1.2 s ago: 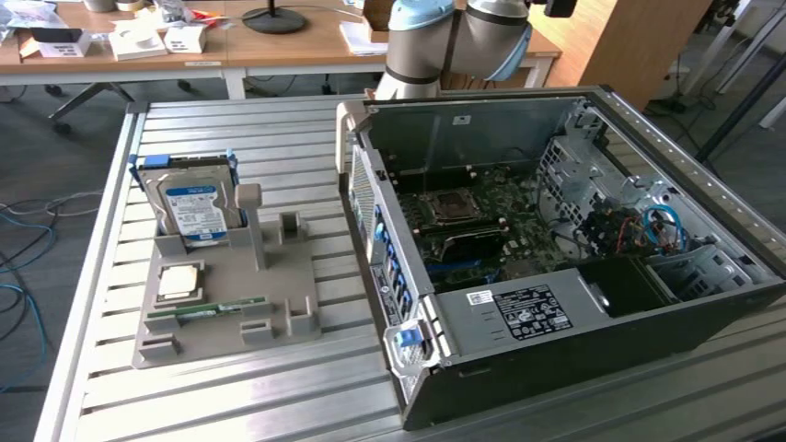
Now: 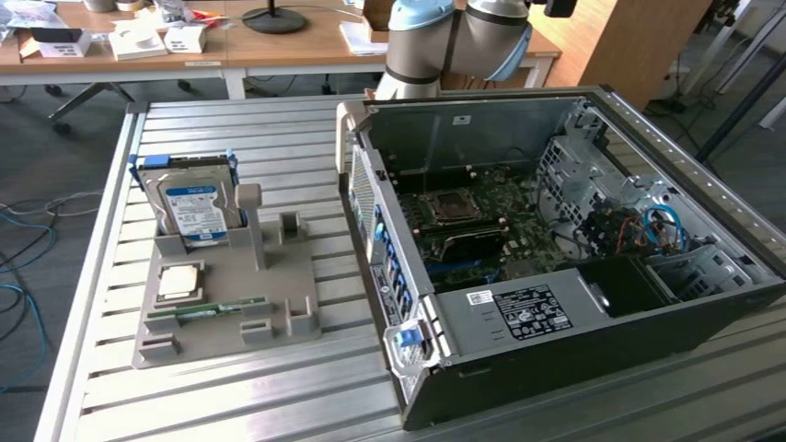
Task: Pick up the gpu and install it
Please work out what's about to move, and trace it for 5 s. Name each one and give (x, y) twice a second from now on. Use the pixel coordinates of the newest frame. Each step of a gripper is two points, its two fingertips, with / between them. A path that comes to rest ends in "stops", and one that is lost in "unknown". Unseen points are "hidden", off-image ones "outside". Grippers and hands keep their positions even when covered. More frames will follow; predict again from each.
gripper: (540, 1)/(554, 13) (538, 7)/(552, 18) (535, 17)/(549, 29) (531, 28)/(545, 40) (528, 38)/(541, 51) (525, 48)/(537, 61) (522, 57)/(534, 70) (518, 66)/(530, 79) (515, 75)/(527, 88) (512, 83)/(523, 97) (509, 92)/(520, 105)

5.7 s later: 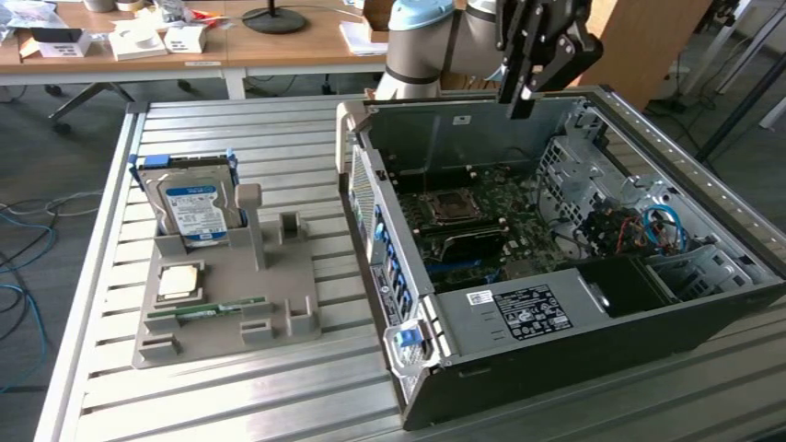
gripper: (505, 103)/(516, 116) (503, 110)/(512, 124) (500, 117)/(510, 131) (497, 124)/(507, 138) (495, 131)/(504, 145) (492, 137)/(501, 151) (489, 143)/(498, 157) (487, 149)/(495, 163) (485, 155)/(493, 169) (482, 160)/(490, 174) (482, 160)/(490, 175)

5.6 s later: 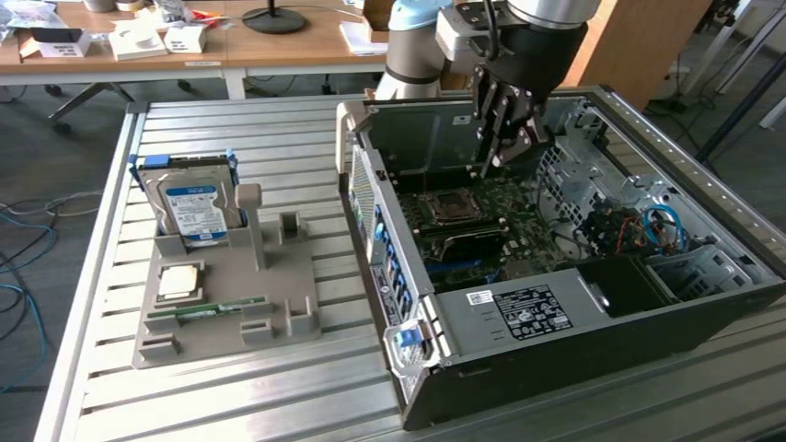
gripper: (482, 160)/(490, 175) (481, 163)/(489, 177) (479, 169)/(487, 183) (478, 173)/(485, 188) (477, 176)/(484, 191) (477, 177)/(484, 191) (477, 177)/(485, 191) (477, 177)/(484, 191) (475, 181)/(483, 195) (474, 185)/(481, 199) (473, 187)/(480, 201)

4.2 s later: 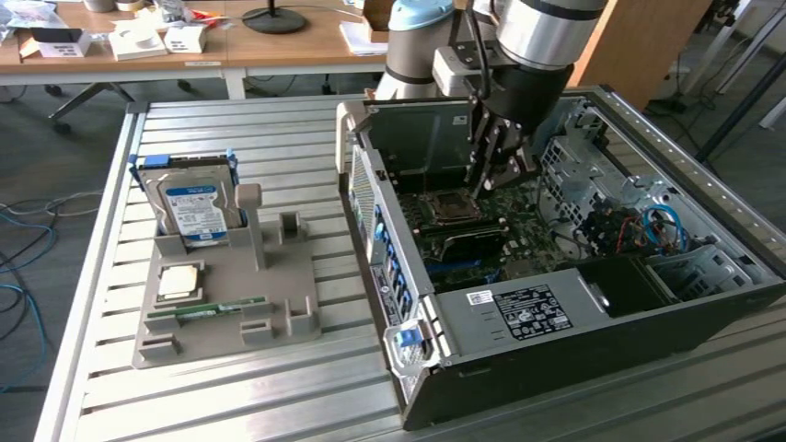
gripper: (475, 183)/(482, 197) (474, 185)/(481, 199) (473, 187)/(480, 201) (472, 189)/(480, 203) (472, 191)/(478, 206) (472, 191)/(478, 206) (472, 191)/(478, 206) (472, 192)/(478, 205) (475, 198)/(475, 199) stops

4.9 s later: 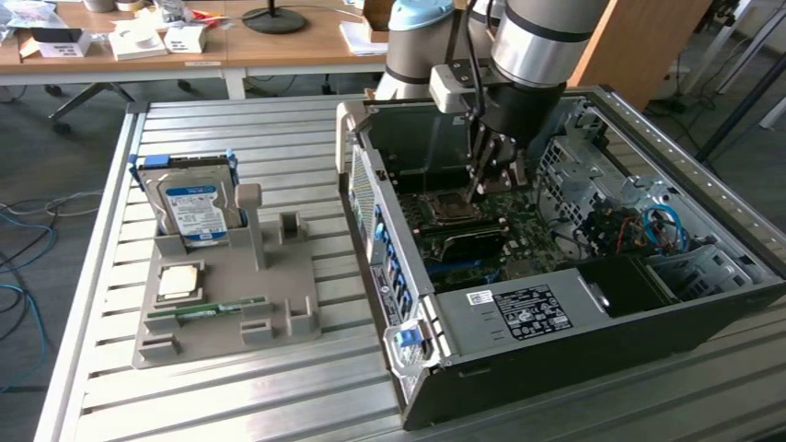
gripper: (475, 198)/(475, 199) (474, 201)/(474, 201) (473, 203)/(474, 203) (473, 205)/(473, 206) (472, 206)/(473, 206) (473, 207)/(473, 207) (473, 207)/(473, 207) (474, 208)/(474, 208) (473, 209)/(474, 209) (472, 212)/(472, 213) (471, 215)/(471, 215)

